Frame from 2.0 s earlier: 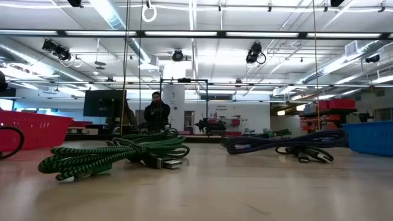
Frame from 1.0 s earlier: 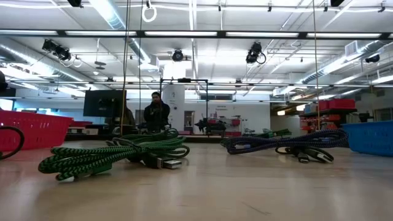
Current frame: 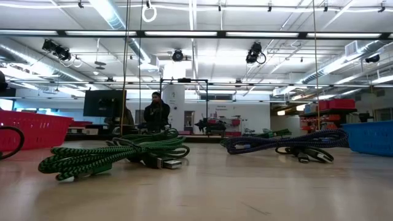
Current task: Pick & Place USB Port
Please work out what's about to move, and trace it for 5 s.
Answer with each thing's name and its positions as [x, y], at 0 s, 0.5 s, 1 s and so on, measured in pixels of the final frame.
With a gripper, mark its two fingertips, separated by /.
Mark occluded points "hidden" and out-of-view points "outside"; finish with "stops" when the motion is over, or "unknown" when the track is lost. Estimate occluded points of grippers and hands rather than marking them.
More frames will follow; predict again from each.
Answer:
green braided USB cable: [150, 138] [150, 138] [150, 138] [150, 138] [150, 138] [150, 138] [152, 138] [161, 109] [191, 35] [195, 21] [198, 8]
robot's left gripper: outside [140, 1]/outside [162, 61]/[162, 59] [177, 77]/[178, 76] [156, 107]/[156, 106] [145, 134]/[149, 134] [150, 146]/[152, 145] [162, 118]/[162, 118] [200, 23]/[200, 22] [205, 2]/[205, 1] outside
robot's right gripper: outside outside [264, 44]/[265, 44] [264, 46]/[263, 47] [250, 31]/[249, 33] [243, 32]/[242, 34] [243, 32]/[242, 34] [243, 38]/[242, 39] [232, 12]/[231, 14] outside outside

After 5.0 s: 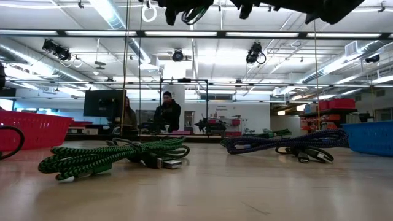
green braided USB cable: [198, 8] [219, 22] [256, 40] [304, 63] [352, 85] [371, 98] [369, 105] [367, 112] [361, 118] [358, 122] [358, 122]
robot's left gripper: outside outside [203, 19]/[205, 14] [200, 25]/[201, 21] [199, 28]/[200, 24] [198, 29]/[199, 25] [198, 29]/[199, 25] [198, 29]/[199, 25] [198, 29]/[199, 25] [200, 49]/[201, 47] [201, 51]/[203, 48]
robot's right gripper: outside outside [272, 27]/[272, 28] [331, 70]/[331, 71] [356, 97]/[357, 98] [358, 99]/[359, 100] [354, 107]/[354, 107] [355, 118]/[358, 121] [346, 111]/[351, 114] [294, 47]/[294, 53] [274, 94]/[276, 96]

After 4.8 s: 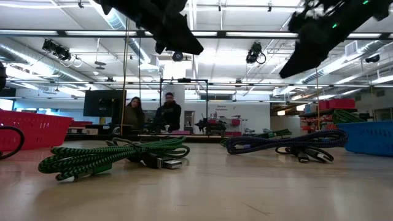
green braided USB cable: [257, 138] [257, 138] [257, 138] [255, 137] [252, 137] [252, 137] [256, 130] [276, 98] [296, 65] [308, 56] [321, 59]
robot's left gripper: [201, 51]/[203, 49] [201, 51]/[203, 48] [202, 50]/[204, 47] [202, 51]/[204, 48] [201, 51]/[203, 48] [200, 53]/[202, 50] [200, 53]/[202, 50] [200, 53]/[202, 50] [196, 59]/[198, 56] [192, 64]/[193, 62] [191, 65]/[193, 63]
robot's right gripper: [278, 78]/[280, 80] [269, 112]/[270, 114] [268, 120]/[269, 121] [277, 131]/[278, 130] [276, 136]/[276, 134] [273, 134]/[274, 134] [275, 134]/[275, 134] [275, 100]/[275, 100] [317, 61]/[317, 61] [334, 55]/[334, 55] [350, 52]/[350, 52]

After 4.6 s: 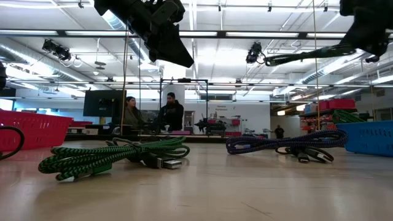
green braided USB cable: [311, 55] [323, 60] [334, 76] [344, 93] [355, 109] [352, 113] [348, 117] [344, 119] stops
robot's left gripper: [192, 65]/[193, 62] [191, 65]/[193, 63] [191, 65]/[193, 63] [191, 65]/[193, 63] [191, 65]/[193, 63] [191, 65]/[193, 63] [191, 65]/[193, 63] [191, 65]/[193, 63] [193, 62]/[195, 60] [196, 58]/[198, 56] [197, 58]/[199, 55]
robot's right gripper: [338, 54]/[338, 54] [353, 56]/[353, 56] [376, 71]/[376, 71] outside outside outside outside outside [335, 36]/[336, 41] [290, 26]/[289, 31] [253, 63]/[253, 67]

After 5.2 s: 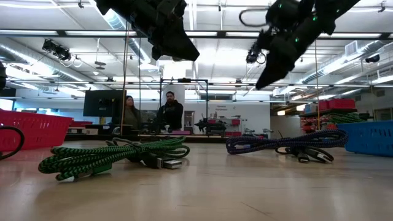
black USB cable with red strap: [261, 144] [261, 144] [261, 144] [261, 144] [260, 142] [232, 69] [238, 2] [232, 3] [230, 6] [197, 29] [116, 54]
robot's left gripper: [197, 58]/[199, 54] [197, 57]/[199, 54] [197, 57]/[199, 54] [197, 57]/[199, 54] [197, 57]/[199, 54] [206, 44]/[207, 41] outside outside outside [204, 10]/[204, 10] [123, 46]/[123, 45]
robot's right gripper: [256, 88]/[257, 90] [257, 117]/[258, 119] [256, 126]/[260, 129] [258, 138]/[262, 140] [256, 143]/[257, 143] [225, 65]/[225, 66] outside outside outside outside/[226, 8] [234, 24]/[236, 32]

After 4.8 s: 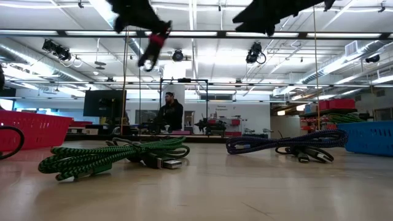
black USB cable with red strap: [155, 46] [58, 66] [13, 85] hidden hidden hidden hidden hidden hidden hidden hidden
robot's left gripper: [161, 30]/[162, 30] [76, 61]/[77, 61] [35, 79]/[36, 79] [24, 104]/[27, 104] [57, 85]/[65, 83] [138, 64]/[139, 63] [154, 104]/[149, 107] [163, 120]/[157, 124] [160, 137]/[154, 141] [161, 141]/[156, 145] [160, 142]/[159, 142]
robot's right gripper: [233, 22]/[236, 31] [234, 25]/[237, 33] [235, 25]/[236, 33] [235, 25]/[236, 33] [235, 25]/[236, 32] [234, 14]/[233, 24] outside/[233, 13] outside/[233, 10] [231, 2]/[228, 15] stops

